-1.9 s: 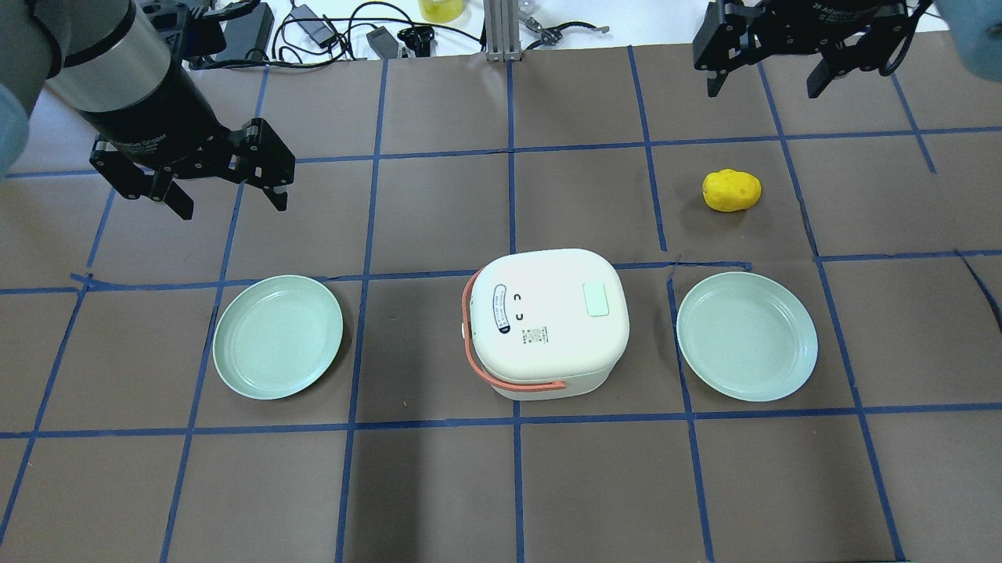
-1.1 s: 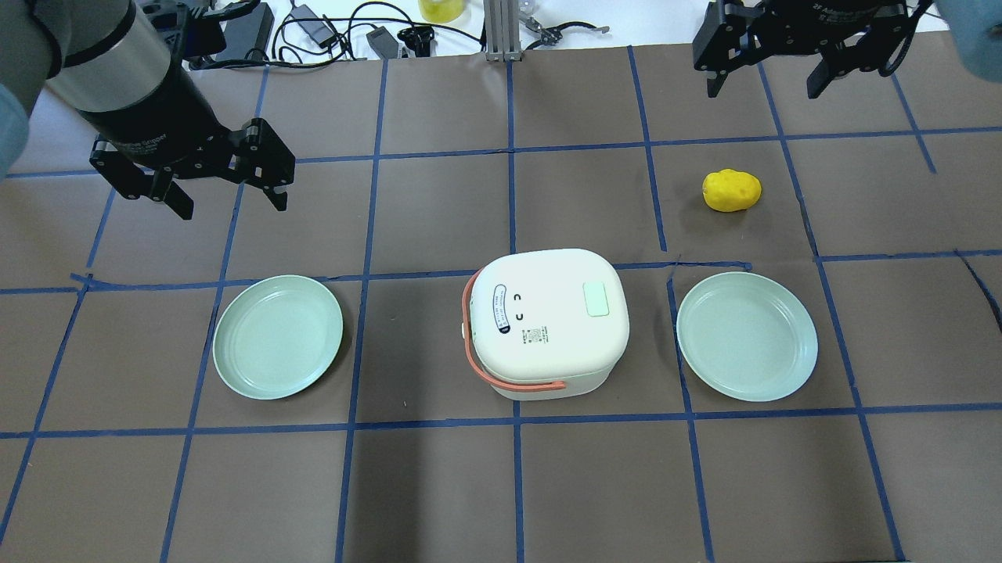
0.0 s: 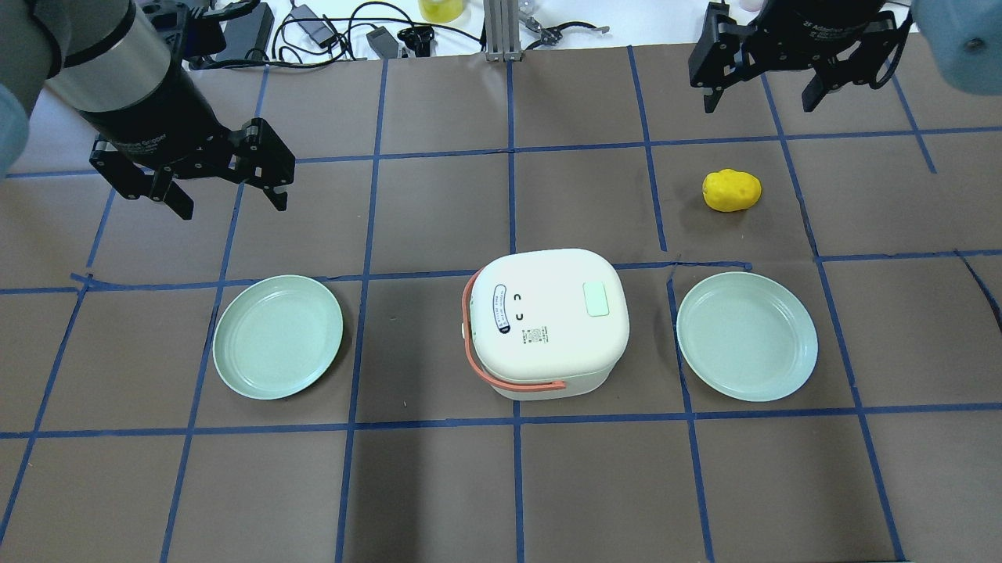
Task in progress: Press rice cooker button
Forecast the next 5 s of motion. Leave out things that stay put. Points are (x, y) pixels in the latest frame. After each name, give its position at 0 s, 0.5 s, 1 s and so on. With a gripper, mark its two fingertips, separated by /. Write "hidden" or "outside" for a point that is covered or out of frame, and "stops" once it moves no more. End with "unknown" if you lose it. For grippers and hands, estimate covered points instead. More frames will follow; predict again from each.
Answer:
robot's right gripper: (712, 104)/(804, 104) (676, 155)/(759, 154) (622, 249)/(681, 243) (614, 287)/(626, 287) (604, 304)/(604, 304) (602, 304)/(602, 304) (602, 304)/(602, 304) (601, 304)/(603, 304) (601, 304)/(603, 304) (589, 276)/(622, 273) (587, 262)/(639, 259)

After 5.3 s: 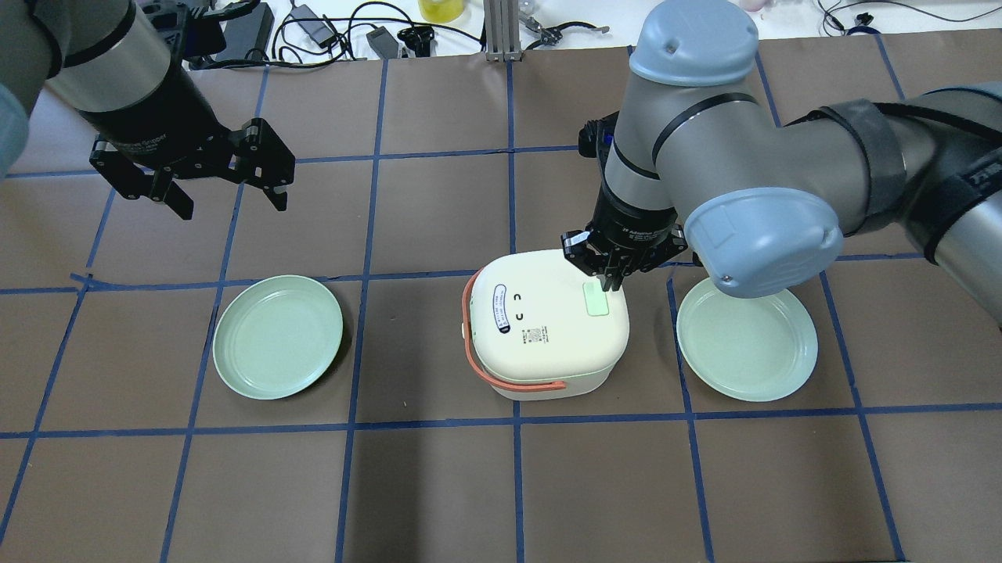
robot's right gripper: (605, 283)/(614, 283) (600, 295)/(600, 295) (599, 302)/(599, 302) (599, 304)/(599, 304) (599, 304)/(599, 304) (599, 304)/(599, 304) (600, 305)/(600, 305) (600, 304)/(600, 304) (600, 305)/(600, 305) (600, 305)/(600, 305) (584, 295)/(618, 292)

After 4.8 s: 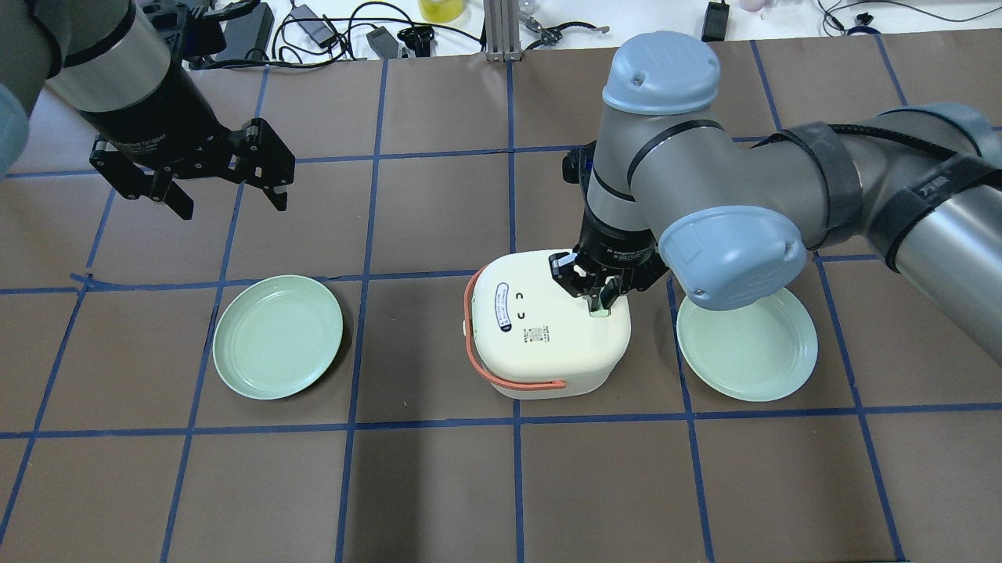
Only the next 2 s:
robot's right gripper: (598, 304)/(602, 303) (573, 283)/(634, 277) (599, 217)/(676, 212) (688, 136)/(771, 130) (759, 92)/(847, 89)

